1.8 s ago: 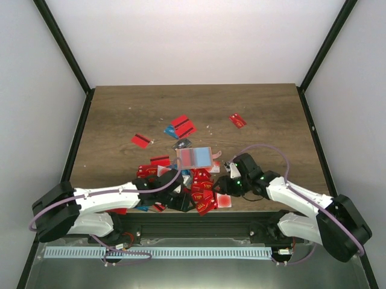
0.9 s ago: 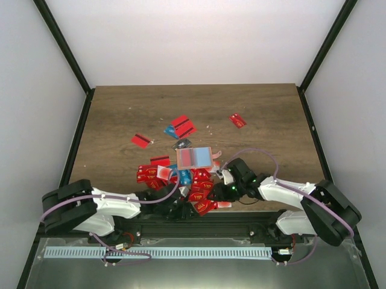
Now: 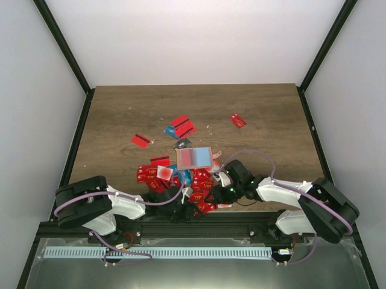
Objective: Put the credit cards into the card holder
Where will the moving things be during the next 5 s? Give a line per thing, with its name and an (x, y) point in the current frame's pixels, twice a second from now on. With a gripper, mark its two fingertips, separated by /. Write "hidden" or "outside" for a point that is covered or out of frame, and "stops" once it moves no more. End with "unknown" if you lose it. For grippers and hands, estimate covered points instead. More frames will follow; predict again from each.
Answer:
red VIP card: (204, 206) (202, 206) (198, 202) (192, 185) (188, 164) (192, 157) (193, 154) (199, 150) (200, 156) (199, 163) (200, 164)
robot's left gripper: (196, 217)/(203, 215) (195, 216)/(199, 215) (194, 213)/(195, 212) (195, 195)/(195, 195) (185, 171)/(185, 171) (191, 167)/(191, 167) (192, 165)/(192, 165) (188, 164)/(195, 163) (186, 159)/(191, 161) (191, 162)/(193, 164) (193, 163)/(194, 164)
robot's right gripper: (205, 201)/(212, 201) (203, 203)/(209, 203) (202, 203)/(209, 203) (201, 190)/(212, 189) (200, 175)/(208, 178) (196, 163)/(200, 168) (192, 157)/(192, 158) (201, 152)/(201, 152) (199, 161)/(199, 161) (200, 166)/(200, 166) (199, 168)/(199, 168)

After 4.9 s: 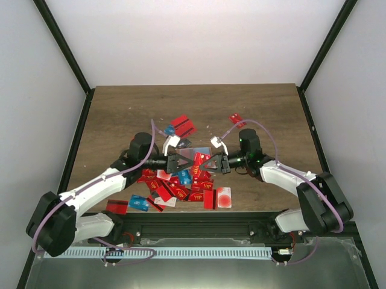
red VIP card: (200, 164) (200, 164) (199, 166) (198, 166) (198, 163) (196, 158) (192, 155) (191, 160) (192, 159) (193, 157) (194, 157)
robot's left gripper: (193, 163)/(194, 164) (194, 163)/(195, 164) (190, 158)/(194, 161) (194, 163)/(195, 164) (197, 164)/(197, 164) (192, 154)/(192, 154) (190, 153)/(190, 153) (189, 159)/(189, 159) (191, 160)/(191, 160) (192, 156)/(192, 156) (193, 153)/(193, 153)
robot's right gripper: (199, 168)/(199, 168) (199, 168)/(199, 168) (198, 169)/(198, 169) (198, 170)/(198, 170) (198, 168)/(198, 168) (201, 155)/(206, 155) (203, 153)/(209, 155) (207, 155)/(212, 156) stops

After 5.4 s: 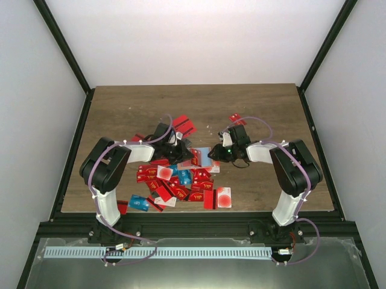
red VIP card: (195, 157) (197, 156) (199, 156) (202, 155) stops
robot's left gripper: (193, 156)/(193, 156) (194, 156)/(194, 156) (197, 155)/(197, 155) (199, 154)/(199, 154) (199, 155)/(199, 155) (200, 156)/(201, 156) (197, 158)/(202, 156) (188, 159)/(197, 157) (192, 155)/(194, 155) (195, 155)/(196, 155) (196, 154)/(197, 154)

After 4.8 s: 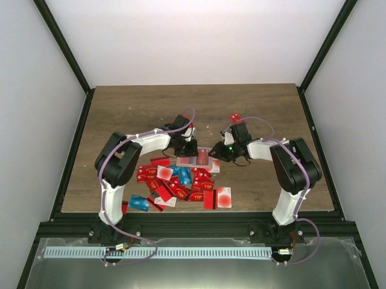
red VIP card: (203, 157) (203, 157) (203, 157) (203, 156) (203, 156) (201, 155) (190, 156) stops
red card with black stripe: (210, 199) (210, 199) (210, 199) (210, 199) (210, 199) (210, 199) (210, 199) (210, 199) (210, 199) (210, 199) (211, 209)
robot's left gripper: (197, 154)/(197, 154) (196, 154)/(196, 154) (198, 155)/(198, 155) (197, 158)/(197, 158) (198, 157)/(198, 157) (197, 156)/(197, 156) (175, 153)/(176, 153) (168, 171)/(170, 171) (188, 191)/(190, 191) (197, 196)/(198, 196) (197, 193)/(198, 193)
robot's right gripper: (209, 154)/(213, 155) (209, 153)/(213, 155) (208, 152)/(213, 154) (207, 152)/(211, 153) (206, 152)/(209, 154) (202, 152)/(205, 153) (185, 150)/(189, 151) (188, 153)/(194, 154) (209, 174)/(216, 175) (207, 177)/(214, 178) (202, 197)/(208, 198)

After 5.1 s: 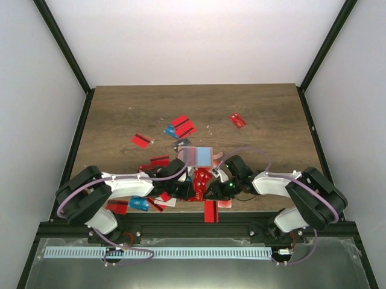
red card with black stripe: (211, 211) (211, 211) (211, 211) (211, 211) (210, 208) (205, 186) (195, 163) (191, 152) stops
robot's left gripper: (194, 195)/(195, 195) (190, 196)/(192, 197) (195, 214)/(201, 216) (198, 219)/(205, 219) (207, 218)/(210, 218) (210, 205)/(210, 205) (190, 160)/(190, 160) (190, 160)/(190, 160) (192, 158)/(192, 158) stops
robot's right gripper: (203, 197)/(209, 198) (204, 191)/(211, 192) (211, 195)/(216, 196) (216, 210)/(221, 211) (215, 211)/(219, 212) (213, 201)/(218, 202) (201, 163)/(206, 164) (210, 158)/(214, 160) stops

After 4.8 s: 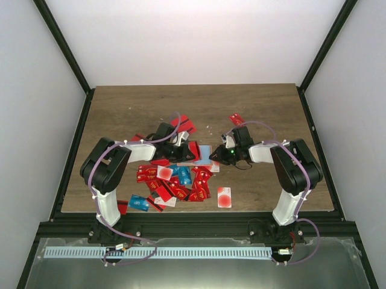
red card with black stripe: (195, 152) (191, 154) (191, 154) (191, 155) (191, 157) (190, 158) (189, 159) stops
pink card holder with clear sleeves: (194, 155) (193, 156) (193, 156) (192, 157) (191, 158) (191, 159) (191, 160) stops
robot's left gripper: (195, 157)/(195, 157) (191, 159)/(191, 159) (192, 160)/(192, 160) (193, 161)/(193, 161) (193, 163)/(193, 163) (190, 166)/(190, 166) (189, 166)/(189, 166) stops
robot's right gripper: (210, 158)/(212, 159) (209, 157)/(212, 158) (209, 157)/(211, 158) (208, 157)/(210, 158) (208, 157)/(210, 158) (207, 157)/(210, 158) (206, 156)/(209, 157) (198, 146)/(202, 147) (197, 149)/(200, 149) stops

